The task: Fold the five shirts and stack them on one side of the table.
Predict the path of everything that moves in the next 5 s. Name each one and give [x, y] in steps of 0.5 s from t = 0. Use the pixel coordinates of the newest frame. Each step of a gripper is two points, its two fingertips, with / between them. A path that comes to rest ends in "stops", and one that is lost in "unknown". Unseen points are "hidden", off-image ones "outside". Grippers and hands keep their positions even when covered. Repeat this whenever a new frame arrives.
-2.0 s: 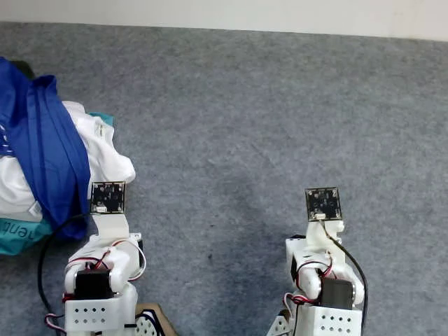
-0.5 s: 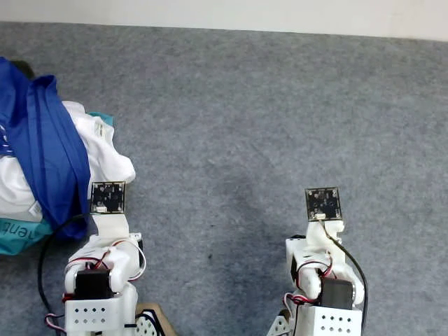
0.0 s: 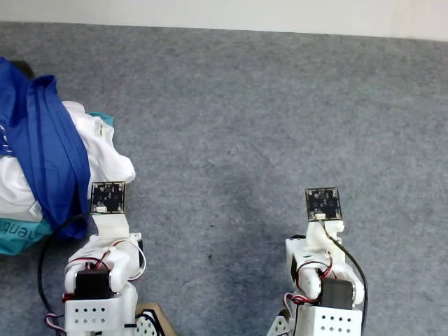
left gripper: [118, 227]/[125, 227] [115, 218]/[122, 218] [114, 212]/[122, 213] [111, 210]/[138, 216] [112, 211]/[149, 216] [112, 205]/[147, 206] [90, 185]/[120, 184] [67, 186]/[86, 185] [58, 192]/[74, 190] [46, 200]/[59, 197] [45, 199]/[59, 196]
right gripper: [302, 237]/[309, 236] [302, 237]/[309, 236] [304, 229]/[311, 229] [309, 225]/[316, 225] [311, 226]/[317, 225] [311, 216]/[317, 215] [310, 216]/[317, 215] [318, 218]/[324, 218] [326, 209]/[335, 211] [330, 221]/[338, 223] [323, 202]/[331, 203]

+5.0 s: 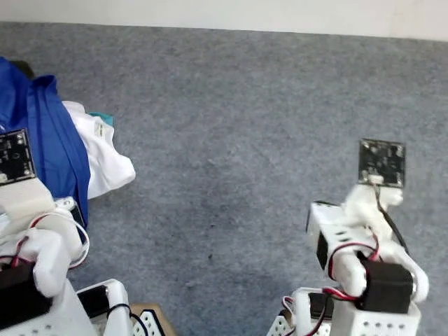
blue printed T-shirt: [41, 140] [41, 140] [41, 140] [41, 140] [41, 140] [41, 140] [40, 134] [83, 128] [156, 129] [219, 157] [219, 157]
left gripper: [45, 199]/[59, 196] [20, 164]/[39, 159] [4, 143]/[20, 136] [0, 135]/[11, 128] [0, 133]/[6, 129] [1, 131]/[7, 128] [33, 105]/[39, 103] [130, 105]/[136, 105] [253, 125]/[260, 129] [302, 153]/[374, 155] [189, 94]/[286, 84]
right gripper: [323, 202]/[331, 203] [293, 164]/[301, 164] [275, 132]/[282, 130] [267, 117]/[274, 116] [256, 115]/[263, 114] [254, 115]/[260, 113] [254, 115]/[260, 113] [303, 119]/[309, 119] [384, 127]/[389, 129] [405, 140]/[410, 143] [369, 143]/[375, 144]

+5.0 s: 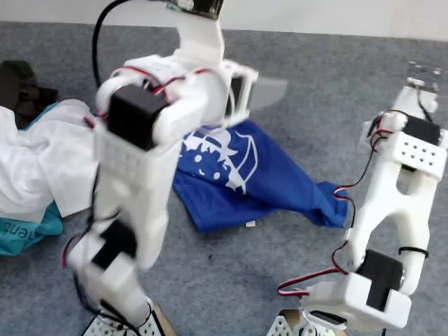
left gripper: [189, 94]/[286, 84] [163, 157]/[232, 160] [162, 198]/[213, 206] [167, 216]/[207, 224] [175, 218]/[209, 224] [186, 222]/[214, 224] [189, 224]/[220, 230] [191, 224]/[220, 233] [192, 219]/[214, 227] [191, 212]/[204, 216] [180, 201]/[186, 202]
right gripper: [369, 143]/[375, 144] [341, 158]/[348, 158] [331, 174]/[338, 174] [328, 181]/[335, 181] [328, 181]/[335, 181] [328, 181]/[335, 181] [328, 181]/[335, 181] [328, 181]/[335, 181] [327, 182]/[334, 182] [326, 185]/[333, 185] [320, 190]/[327, 189]

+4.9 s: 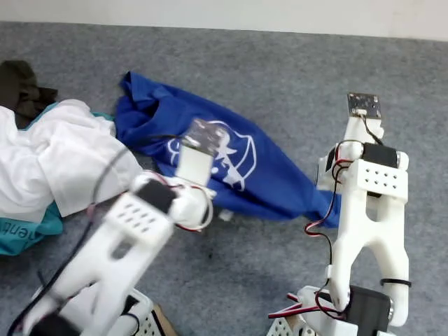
blue printed T-shirt: [219, 154] [209, 165] [206, 171] [206, 172] [206, 172] [203, 165] [207, 138] [209, 111] [216, 116] [217, 146] [219, 166]
left gripper: [191, 206]/[197, 208] [133, 179]/[139, 179] [112, 173]/[119, 172] [113, 173]/[120, 172] [114, 176]/[121, 175] [113, 162]/[119, 161] [101, 117]/[109, 116] [67, 58]/[80, 58] [19, 24]/[37, 24] [45, 40]/[62, 42] [66, 53]/[90, 51]
right gripper: [326, 187]/[333, 187] [296, 201]/[305, 198] [264, 231]/[278, 221] [249, 259]/[271, 241] [257, 255]/[270, 244] [275, 221]/[280, 217] [306, 157]/[312, 155] [345, 100]/[354, 97] [397, 86]/[412, 81] [380, 86]/[393, 83] [359, 79]/[379, 77]

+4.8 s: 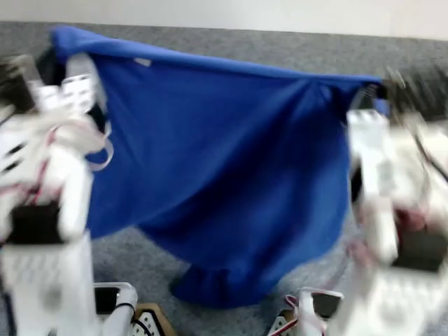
blue printed T-shirt: [218, 164] [220, 170] [221, 174] [221, 174] [221, 174] [221, 174] [221, 173] [222, 170] [224, 165] [231, 160] [232, 159]
left gripper: [60, 50]/[77, 53] [76, 57]/[109, 48] [88, 73]/[134, 57] [97, 112]/[148, 100] [114, 179]/[159, 175] [117, 180]/[160, 178] [117, 160]/[155, 155] [113, 148]/[149, 142] [110, 145]/[147, 140] [119, 146]/[156, 141] [118, 146]/[155, 141]
right gripper: [370, 86]/[382, 84] [344, 69]/[376, 67] [321, 77]/[364, 72] [300, 131]/[338, 123] [277, 216]/[300, 205] [269, 257]/[294, 238] [267, 269]/[286, 252] [277, 259]/[284, 253] [302, 236]/[308, 231] [331, 227]/[337, 223] [336, 231]/[342, 228]

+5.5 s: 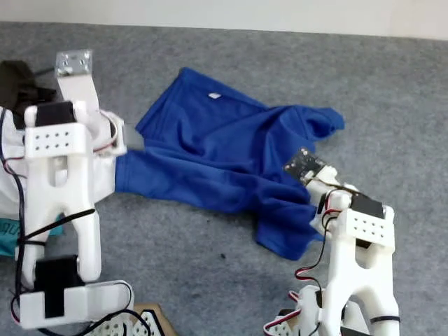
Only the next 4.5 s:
blue printed T-shirt: [231, 160] [232, 160] [234, 160] [236, 160] [237, 160] [238, 159] [240, 153] [242, 138] [242, 130] [241, 138]
left gripper: [102, 145]/[143, 142] [116, 160]/[143, 158] [130, 174]/[142, 174] [142, 170]/[149, 170] [146, 166]/[152, 166] [146, 167]/[152, 167] [145, 151]/[151, 151] [138, 123]/[144, 123] [129, 110]/[135, 110] [125, 115]/[132, 115]
right gripper: [318, 225]/[344, 203] [308, 237]/[338, 208] [297, 249]/[332, 213] [294, 255]/[330, 228] [296, 258]/[323, 234] [299, 249]/[311, 239] [307, 230]/[312, 226] [318, 197]/[324, 194] [331, 175]/[337, 172] [333, 183]/[339, 181]

